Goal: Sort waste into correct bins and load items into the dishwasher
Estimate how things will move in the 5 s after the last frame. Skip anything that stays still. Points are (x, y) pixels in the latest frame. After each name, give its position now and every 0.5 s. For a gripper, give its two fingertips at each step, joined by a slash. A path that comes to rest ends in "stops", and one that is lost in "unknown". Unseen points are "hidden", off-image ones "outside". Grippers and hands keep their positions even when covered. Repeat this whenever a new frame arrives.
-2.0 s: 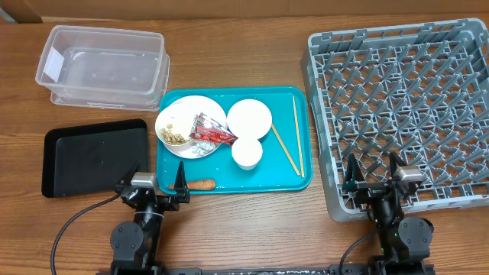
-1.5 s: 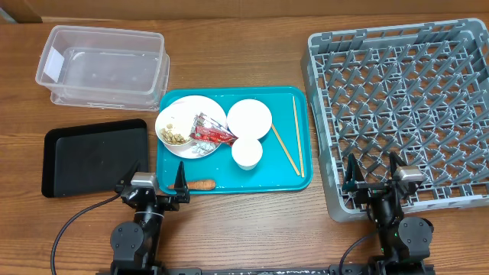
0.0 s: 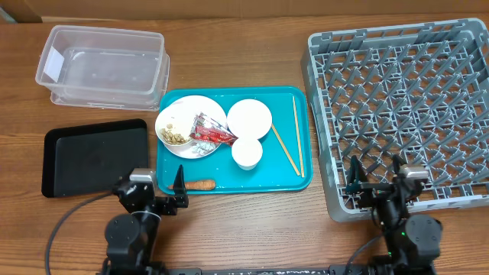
red foil wrapper: (212, 131) (212, 131) (212, 131) (212, 131) (212, 131) (215, 128) (169, 104) (132, 84) stops
robot's left gripper: (140, 165)/(180, 167) (146, 164)/(188, 165) (158, 134)/(195, 124) (180, 140)/(206, 124) (194, 133)/(203, 129) (196, 120)/(197, 120) (115, 55)/(115, 55) (122, 82)/(145, 69) (195, 154)/(220, 141) (192, 155)/(211, 142) (202, 147)/(202, 147)
robot's right gripper: (354, 156)/(394, 155) (358, 151)/(400, 157) (357, 141)/(399, 147) (356, 141)/(398, 147) (356, 141)/(397, 147) (356, 141)/(397, 148) (356, 141)/(397, 148) (356, 142)/(397, 148) stops

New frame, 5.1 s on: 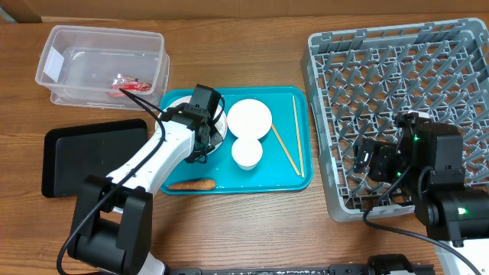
white bowl: hidden (178, 125) (178, 125) (178, 125) (178, 126) (179, 131) (163, 131) (142, 134) (132, 143) (127, 145) (125, 139)
rice and peanut scraps: hidden (177, 132) (177, 132) (177, 132) (177, 133) (179, 141) (161, 139) (138, 139) (124, 152) (117, 167) (119, 168)
robot's left gripper: (202, 147)/(202, 147) (170, 80)/(170, 80) (120, 71)/(128, 65) (179, 111)/(200, 105) (191, 126)/(207, 123) (200, 131)/(201, 131) (197, 118)/(197, 118) (159, 117)/(159, 117) (141, 124)/(141, 124) (124, 131)/(124, 131) (122, 126)/(122, 126)

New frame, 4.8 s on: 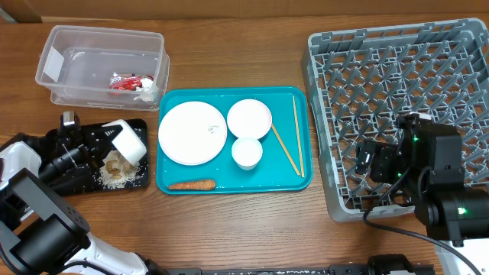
white bowl: (126, 141) (125, 137) (121, 134) (142, 121) (185, 124) (188, 131) stops
white cup: (247, 153) (247, 153) (247, 153) (247, 153) (247, 153) (247, 153) (247, 153) (247, 153) (244, 154) (260, 95) (289, 98)
robot's left gripper: (122, 127)/(122, 127) (119, 122)/(119, 122) (110, 120)/(110, 120) (142, 111)/(142, 111) (207, 118)/(207, 118) (202, 133)/(203, 133) (198, 138)/(214, 140) (219, 129)/(236, 130) (230, 156)/(230, 156) (252, 101)/(252, 101) (273, 98)/(273, 98)
robot's right gripper: (358, 147)/(401, 154) (358, 148)/(400, 155) (358, 148)/(400, 155) (358, 148)/(400, 155) (358, 148)/(400, 155) (358, 149)/(400, 156) (358, 149)/(400, 156) (358, 149)/(400, 156) (358, 150)/(401, 157) (341, 110)/(376, 112) (312, 127)/(311, 106)

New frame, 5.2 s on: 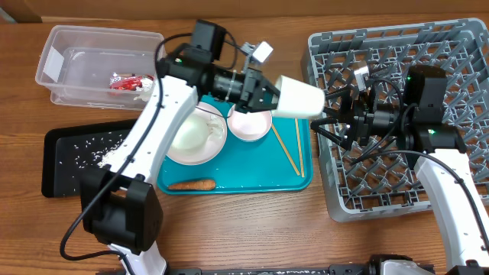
white cup: (299, 99) (308, 99) (309, 99) (307, 98) (313, 94) (357, 97) (417, 113) (467, 140) (482, 147) (476, 157) (479, 157)
robot's left gripper: (289, 102)/(289, 102) (298, 104)/(298, 104) (298, 104)/(298, 104) (296, 105)/(299, 103) (264, 106)/(276, 100) (210, 112)/(225, 106) (174, 115)/(192, 110) (173, 115)/(190, 110) (172, 117)/(190, 112) stops
robot's right gripper: (311, 126)/(312, 104) (312, 122)/(313, 98) (311, 117)/(313, 99) (312, 115)/(313, 98) (314, 104)/(324, 97) (343, 108)/(364, 109) (445, 112)/(472, 126) (484, 136)/outside (487, 135)/outside (476, 138)/outside (461, 89)/(484, 117)

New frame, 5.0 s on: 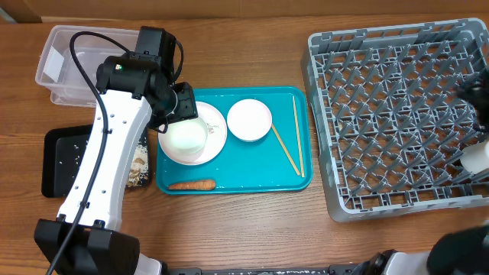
pale pink bowl: (249, 120) (249, 120) (249, 120) (250, 120) (253, 122) (256, 125) (266, 115) (295, 90) hidden hidden hidden
robot's left gripper: (169, 119)/(192, 112) (147, 127)/(172, 118) (147, 127)/(173, 118) (146, 127)/(173, 117) (146, 127)/(173, 117) (146, 127)/(173, 117) stops
robot's right gripper: (452, 84)/(477, 110) (293, 89)/(325, 88) (264, 116)/(287, 114) (269, 122)/(281, 121) (274, 125)/(280, 125) (279, 129)/(279, 129) (279, 130)/(280, 130) (326, 89)/(326, 89) outside outside outside

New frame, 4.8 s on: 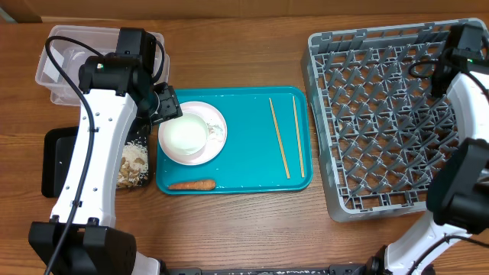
robot's right gripper: outside outside outside (475, 96)/(482, 98) (441, 94)/(459, 100) (355, 148)/(364, 150) (340, 164)/(348, 166) (327, 121)/(343, 124) (273, 137)/(289, 134) (278, 149)/(290, 146) (285, 151)/(285, 151)

